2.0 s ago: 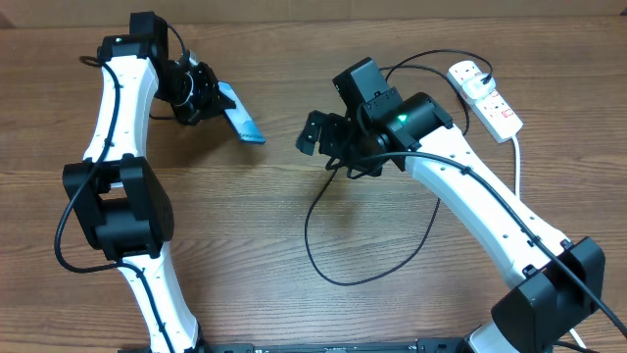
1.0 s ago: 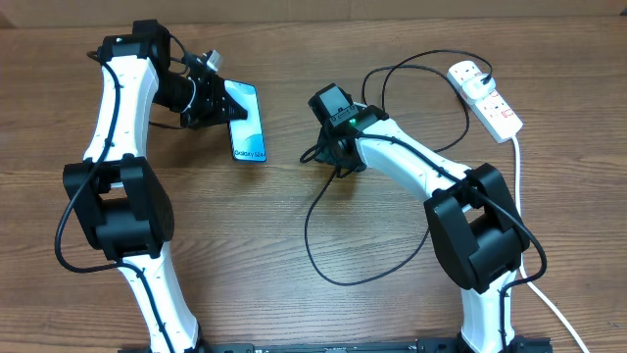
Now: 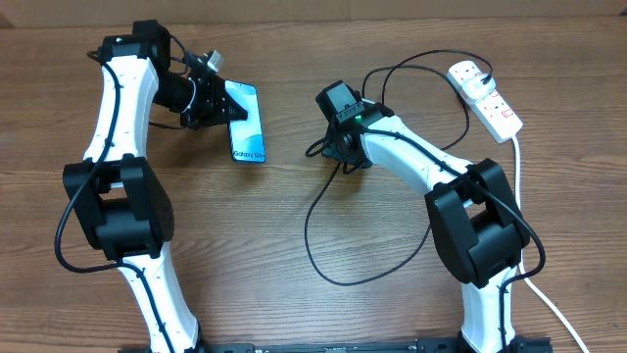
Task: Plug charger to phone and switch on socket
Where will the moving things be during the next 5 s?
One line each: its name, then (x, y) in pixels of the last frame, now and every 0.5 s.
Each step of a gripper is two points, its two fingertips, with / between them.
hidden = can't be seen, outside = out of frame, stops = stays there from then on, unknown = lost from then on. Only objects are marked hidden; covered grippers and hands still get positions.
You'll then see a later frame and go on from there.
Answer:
blue-screen Galaxy phone: (245, 122) (245, 121) (246, 121) (248, 117) (260, 100) (269, 89) (275, 85) stops
robot's left gripper: (243, 116)/(243, 116) (244, 116)/(244, 116) (244, 116)/(244, 116) (244, 116)/(244, 116) (259, 101)/(259, 101) (264, 76)/(264, 76) (272, 77)/(272, 77) stops
robot's right gripper: (335, 148)/(355, 154) (338, 150)/(352, 154) (344, 155)/(354, 158) (350, 159)/(350, 159) (345, 156)/(345, 156) (325, 153)/(325, 153) (298, 156)/(298, 156) (296, 156)/(296, 156) (290, 150)/(290, 150) stops

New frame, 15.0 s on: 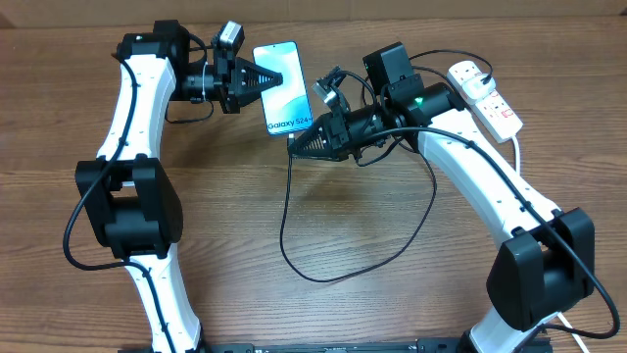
blue-screen Galaxy phone: (282, 88) (282, 88) (282, 88) (282, 88) (282, 87) (274, 89) (264, 109) (255, 126) (254, 126) (254, 126) (263, 111)
robot's left gripper: (281, 80)/(281, 80) (281, 80)/(281, 80) (281, 80)/(281, 80) (281, 80)/(281, 80) (281, 79)/(281, 79) (268, 84)/(268, 84) (244, 116)/(244, 116) (252, 121)/(252, 121) (252, 120)/(252, 120) (252, 120)/(252, 120) (266, 113)/(266, 113)
robot's right gripper: (293, 152)/(293, 152) (297, 150)/(297, 150) (291, 154)/(291, 154) (296, 149)/(296, 149) (293, 149)/(293, 149) (322, 154)/(322, 154) (351, 163)/(351, 163) (353, 175)/(367, 182) (353, 176)/(361, 180) (354, 177)/(359, 180) (351, 177)/(351, 177)

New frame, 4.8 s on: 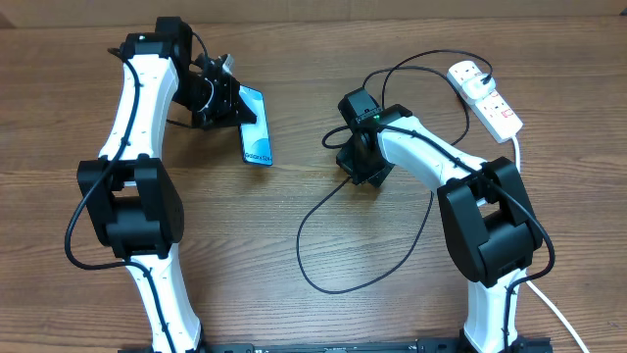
blue-screen Galaxy phone: (254, 126) (277, 90) (283, 87) stops
robot's left gripper: (253, 120)/(253, 120) (275, 82)/(275, 82) (282, 79)/(282, 79) stops
robot's right gripper: (355, 175)/(355, 175) (312, 172)/(312, 172) (293, 170)/(293, 170) (300, 161)/(300, 161) (297, 152)/(297, 152) (297, 151)/(297, 151) (296, 150)/(296, 150) (297, 152)/(297, 152) (296, 151)/(296, 151) (296, 148)/(296, 148) (305, 142)/(305, 142)

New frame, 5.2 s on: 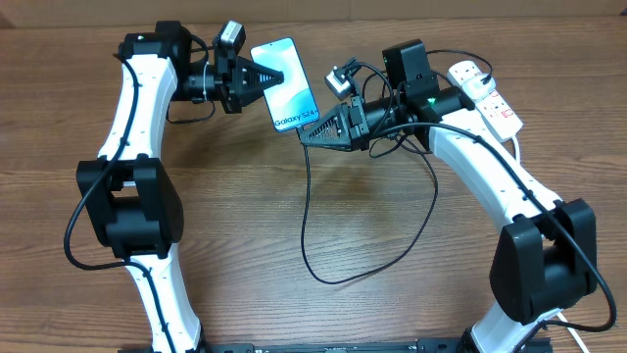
blue-screen Galaxy phone: (284, 84) (282, 84) (282, 85) (293, 101) (306, 121) (310, 132) (305, 137) stops
black charger cable: (391, 157) (391, 156) (391, 157) (391, 162) (392, 168) stops
robot's left gripper: (283, 79)/(283, 79) (282, 81)/(282, 81) (282, 82)/(282, 82) (278, 88)/(278, 87) (299, 115)/(299, 115) (305, 131)/(306, 131) (296, 135)/(305, 133) (247, 129)/(288, 127) (219, 42)/(271, 42) stops
robot's right gripper: (304, 139)/(304, 139) (303, 135)/(303, 135) (302, 133)/(302, 133) (298, 121)/(307, 136) (336, 130)/(366, 154) (349, 139)/(384, 159) (350, 139)/(385, 159) (399, 133)/(435, 154) (520, 58)/(565, 84) (517, 86)/(560, 104) (500, 93)/(539, 110)

